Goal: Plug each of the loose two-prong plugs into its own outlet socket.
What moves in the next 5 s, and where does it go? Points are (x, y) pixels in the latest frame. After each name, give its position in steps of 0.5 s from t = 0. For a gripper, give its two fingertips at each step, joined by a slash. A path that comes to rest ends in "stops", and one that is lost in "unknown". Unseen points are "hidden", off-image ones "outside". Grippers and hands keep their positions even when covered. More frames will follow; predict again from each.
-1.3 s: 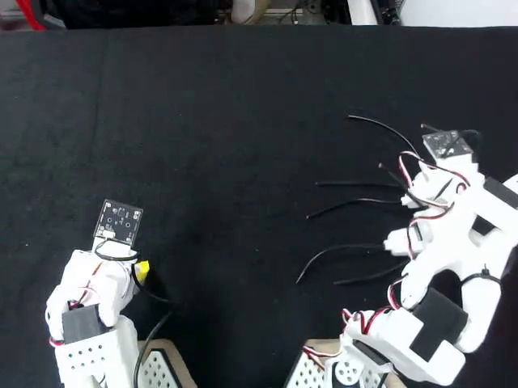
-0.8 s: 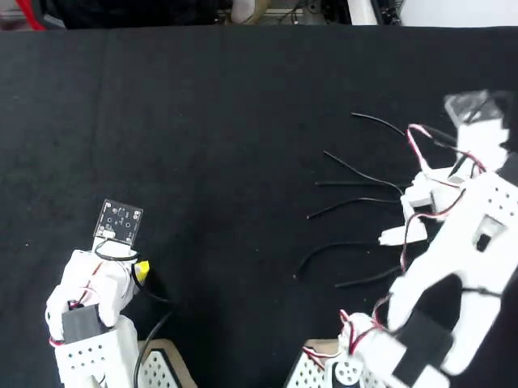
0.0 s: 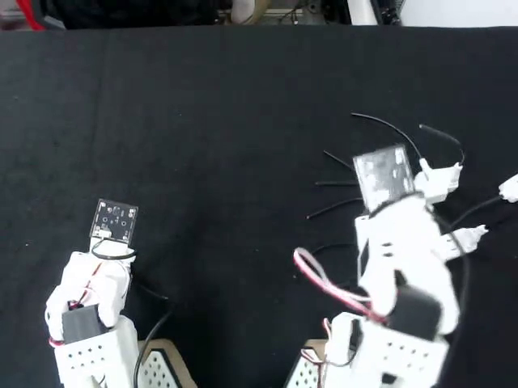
right gripper: (380, 248)/(393, 247) (348, 256)/(359, 254) (317, 264)/(325, 261) stops

